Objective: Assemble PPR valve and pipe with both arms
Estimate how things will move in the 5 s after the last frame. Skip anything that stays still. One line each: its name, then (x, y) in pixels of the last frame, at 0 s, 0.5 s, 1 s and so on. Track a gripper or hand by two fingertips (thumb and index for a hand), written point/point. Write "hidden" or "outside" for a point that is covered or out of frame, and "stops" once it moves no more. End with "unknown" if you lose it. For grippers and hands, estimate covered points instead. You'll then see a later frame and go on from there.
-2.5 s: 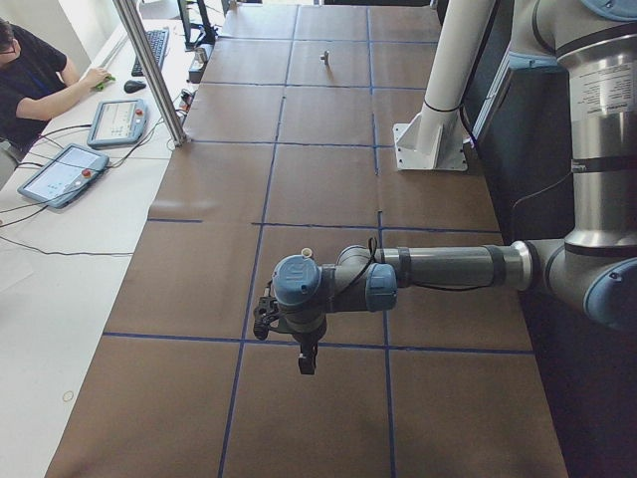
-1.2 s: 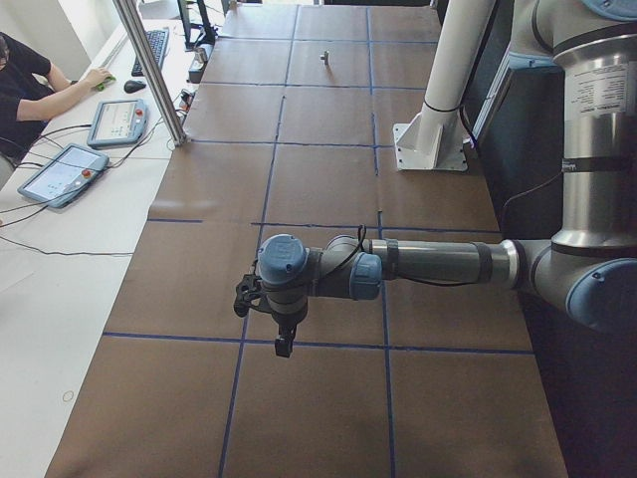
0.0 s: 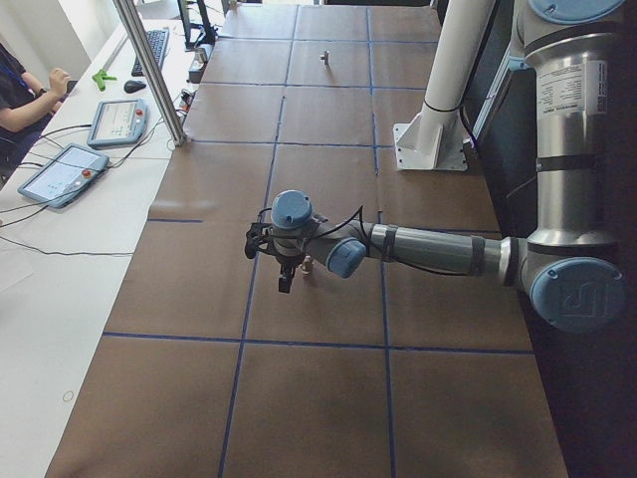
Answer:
white and brass PPR valve: (305, 262) (305, 262) (305, 262) (305, 262) (304, 257) (303, 253) (302, 248) (296, 208) (306, 163) (308, 148) (309, 136)
hand on the left: (63, 74)/(69, 76) (56, 91)/(59, 96) (49, 109)/(49, 116) (42, 126)/(39, 136) (47, 118)/(48, 125) (53, 109)/(56, 114) (59, 100)/(65, 103) (48, 116)/(55, 118) outside outside outside
hand on the right: outside outside outside (58, 102)/(63, 108) (54, 96)/(59, 102) (49, 91)/(55, 97) (45, 86)/(51, 92) (35, 95)/(42, 103) (23, 98)/(29, 105) stops
robot's left gripper: (287, 288)/(294, 259) (300, 273)/(301, 246) (309, 265)/(309, 240) (310, 267)/(310, 244) (310, 261)/(310, 250) (309, 259)/(309, 249) (309, 250)/(309, 240) (302, 208)/(302, 200) (310, 162)/(310, 155) (314, 135)/(313, 129) (314, 129)/(313, 123)

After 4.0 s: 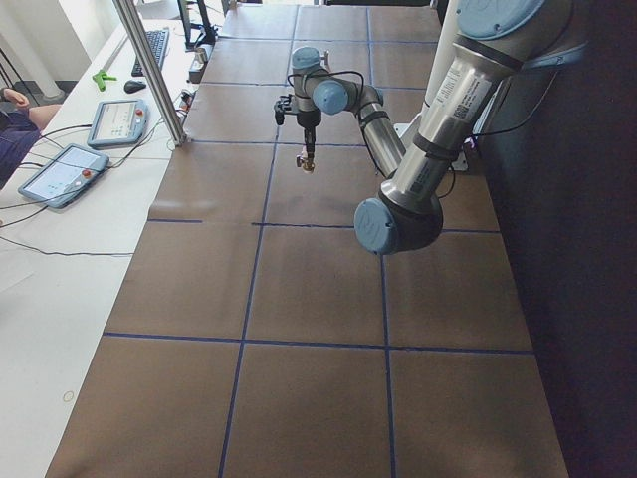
white and brass PPR valve: (307, 160) (308, 148) (309, 135) stops
hand on the right: (22, 98)/(28, 106) (22, 97)/(29, 104) (23, 96)/(30, 102) (24, 97)/(31, 103) (27, 99)/(34, 105) (50, 95)/(56, 97) (66, 91)/(72, 91) (65, 91)/(71, 91) (65, 91)/(71, 91) outside outside
robot's left gripper: (310, 160)/(310, 153) (314, 135)/(313, 129) (314, 129)/(313, 123) (316, 131)/(315, 125) (317, 131)/(316, 126) (316, 131)/(316, 125) (317, 135)/(315, 121) (316, 136)/(315, 120) (305, 167)/(310, 149) (282, 240)/(295, 217) (291, 327)/(302, 294)
robot's right gripper: (329, 6)/outside (329, 6)/outside (329, 6)/outside (329, 6)/outside (329, 6)/outside (329, 6)/outside (329, 6)/outside (329, 6)/outside (328, 8)/(324, 1) (322, 11)/(318, 4) (319, 14)/(316, 7)

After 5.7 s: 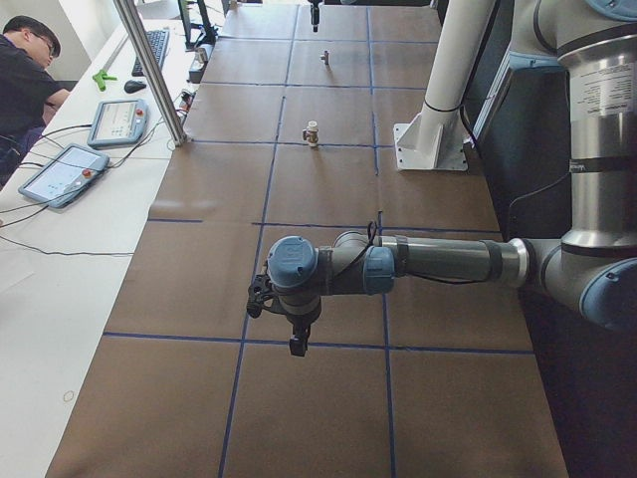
small metal pipe fitting: (325, 58) (325, 58) (325, 58) (325, 58) (325, 58) (324, 56) (320, 59) (313, 73) (306, 88) (311, 97) (316, 106)
robot's right gripper: (315, 32)/(313, 25) (318, 49)/(316, 41) (323, 55)/(320, 46) (329, 57)/(325, 48) (329, 59)/(327, 53) (326, 57)/(325, 54) (322, 56)/(320, 53) (311, 66)/(310, 64) (307, 87)/(308, 84) (314, 98)/(318, 95) (320, 104)/(324, 101)

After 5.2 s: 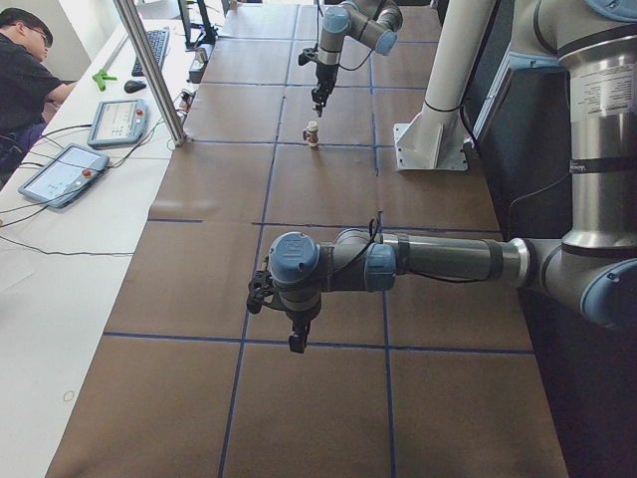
hand on the left: outside outside outside outside outside outside (80, 65)/(89, 73) (102, 71)/(112, 76) stops
hand on the right: outside outside outside outside outside outside (72, 70)/(69, 78) (60, 74)/(55, 81) (62, 72)/(56, 78) stops
robot's right gripper: (319, 107)/(323, 104) (314, 113)/(318, 109) (312, 113)/(316, 110) (312, 116)/(316, 112) (312, 116)/(316, 113) (313, 117)/(317, 113) (315, 118)/(319, 115) (316, 119)/(319, 115) (314, 119)/(318, 114) (311, 120)/(321, 109) (302, 109)/(311, 96)

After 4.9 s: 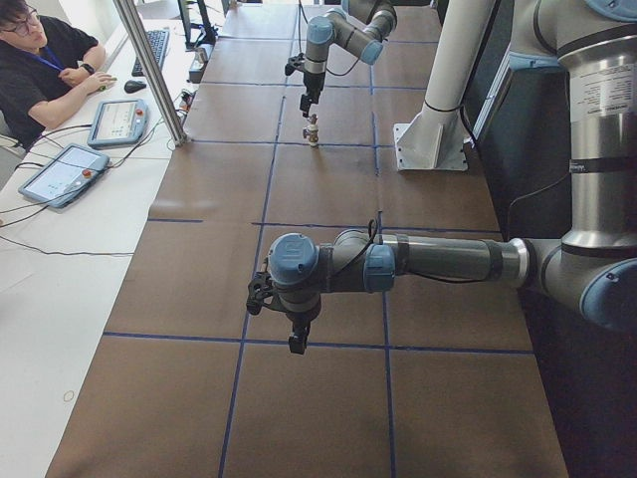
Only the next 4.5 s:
robot's left gripper: (303, 345)/(311, 309) (303, 348)/(311, 312) (302, 348)/(310, 312) (302, 347)/(309, 310) (310, 356)/(317, 319) (322, 360)/(328, 323) stops
robot's right gripper: (306, 114)/(315, 101) (289, 86)/(294, 74) (279, 43)/(278, 33) (297, 10)/(292, 2) (321, 1)/outside (328, 2)/outside stops

